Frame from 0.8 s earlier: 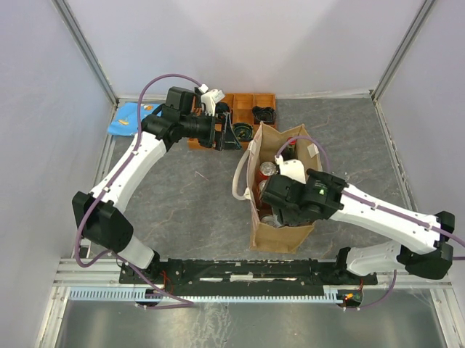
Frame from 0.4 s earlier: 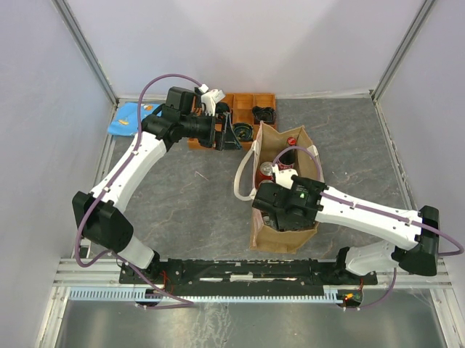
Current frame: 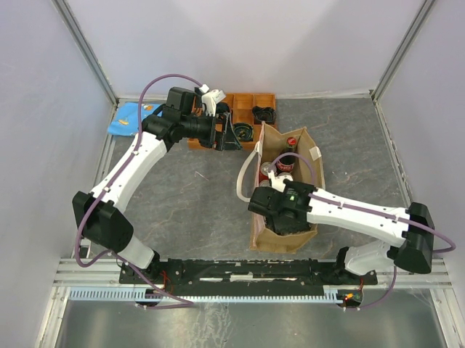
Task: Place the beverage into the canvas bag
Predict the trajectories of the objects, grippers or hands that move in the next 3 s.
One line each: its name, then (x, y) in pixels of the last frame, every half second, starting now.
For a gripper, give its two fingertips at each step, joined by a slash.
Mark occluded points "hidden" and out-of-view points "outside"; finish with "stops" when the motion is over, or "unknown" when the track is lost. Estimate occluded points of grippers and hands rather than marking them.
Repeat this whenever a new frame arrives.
robot's right gripper: (278, 233)/(297, 229) (276, 237)/(294, 233) (276, 237)/(294, 233) (273, 235)/(295, 229) (271, 230)/(297, 221) (273, 198)/(303, 192) unknown

